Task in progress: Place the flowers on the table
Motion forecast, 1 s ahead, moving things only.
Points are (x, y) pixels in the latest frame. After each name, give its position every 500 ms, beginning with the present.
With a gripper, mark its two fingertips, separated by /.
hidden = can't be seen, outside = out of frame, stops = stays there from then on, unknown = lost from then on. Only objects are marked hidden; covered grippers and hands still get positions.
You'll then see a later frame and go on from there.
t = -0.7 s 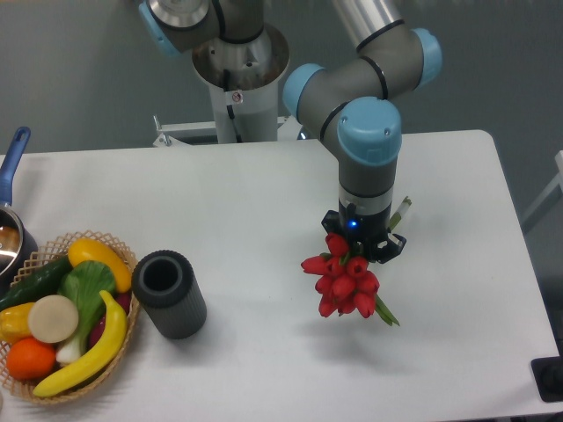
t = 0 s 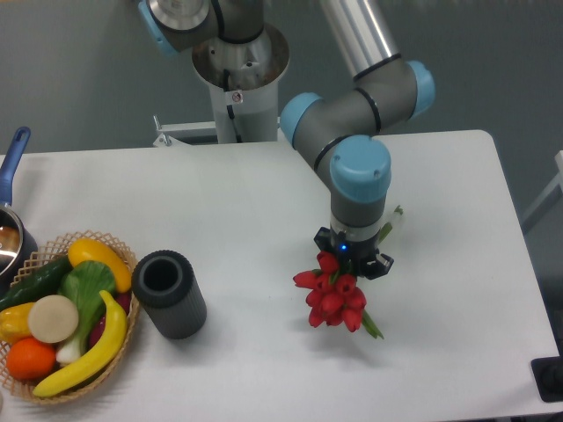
red tulip bouquet: (341, 283) (337, 297) (335, 309)
robot gripper: (347, 268)/(358, 272) (332, 277)/(357, 288) (317, 281)/(359, 302)

